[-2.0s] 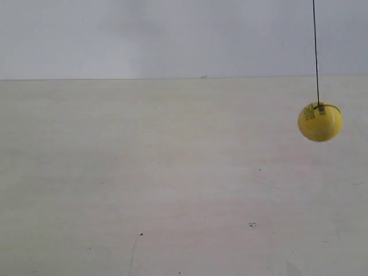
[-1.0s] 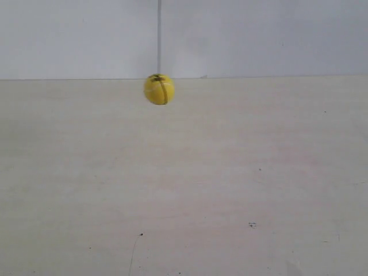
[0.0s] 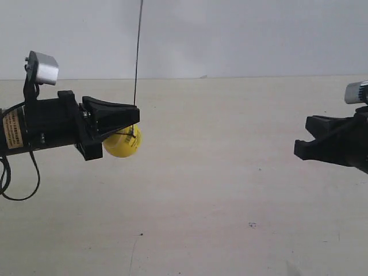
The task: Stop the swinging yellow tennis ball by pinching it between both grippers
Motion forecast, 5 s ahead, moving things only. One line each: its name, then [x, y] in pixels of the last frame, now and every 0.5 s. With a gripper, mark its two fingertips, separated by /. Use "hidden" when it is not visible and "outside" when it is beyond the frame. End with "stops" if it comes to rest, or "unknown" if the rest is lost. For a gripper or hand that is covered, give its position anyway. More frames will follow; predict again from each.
yellow tennis ball: [122, 139] [262, 140] [136, 99] [210, 132] [203, 141] [197, 113] [208, 136] [213, 151] [222, 151] [219, 144] [199, 120]
robot's left gripper: [136, 113]/[138, 114] [152, 124]/[153, 125] [162, 132]/[163, 134] [163, 132]/[164, 134] [178, 138]/[179, 140] [179, 125]/[180, 126] [183, 136]/[184, 137] [193, 139]/[194, 140] [202, 145]/[202, 147] [200, 146]/[201, 148] [195, 149]/[196, 151]
robot's right gripper: [311, 122]/[311, 122] [297, 120]/[297, 120] [273, 133]/[273, 133] [262, 136]/[262, 136] [257, 137]/[257, 137] [244, 139]/[244, 139] [241, 138]/[241, 138] [236, 139]/[236, 139] [235, 140]/[235, 140] [238, 142]/[238, 142] [244, 140]/[244, 140]

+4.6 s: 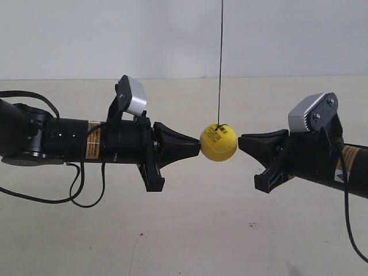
yellow tennis ball: [219, 143] [194, 114] [193, 123] [206, 135] [211, 138] [202, 129] [201, 129] [205, 138] [206, 139] [205, 136] [208, 142]
robot's left gripper: [199, 147]/[200, 149] [195, 149]/[196, 151] [187, 147]/[188, 149] [190, 146]/[191, 148] [194, 143]/[195, 145] [192, 144]/[193, 146] [173, 132]/[174, 134] [169, 125]/[170, 127] [162, 108]/[164, 110] [90, 36]/[93, 39] outside
robot's right gripper: [239, 141]/[239, 141] [244, 140]/[244, 140] [244, 140]/[244, 140] [237, 141]/[237, 141] [234, 141]/[234, 141] [235, 142]/[235, 142] [239, 141]/[239, 141] [239, 141]/[239, 141] [236, 129]/[236, 129] [269, 102]/[269, 102] outside

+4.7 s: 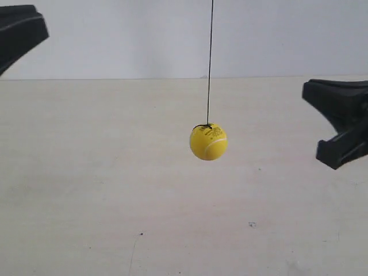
yellow tennis ball: [208, 141] [208, 142] [209, 142] [204, 145] [198, 144] [201, 143] [211, 153] [204, 148] [204, 147] [207, 150] [199, 141]
robot's left gripper: [27, 13]/[30, 17] outside outside outside outside outside outside outside outside outside outside
robot's right gripper: [309, 84]/[309, 84] outside outside outside outside outside outside stops

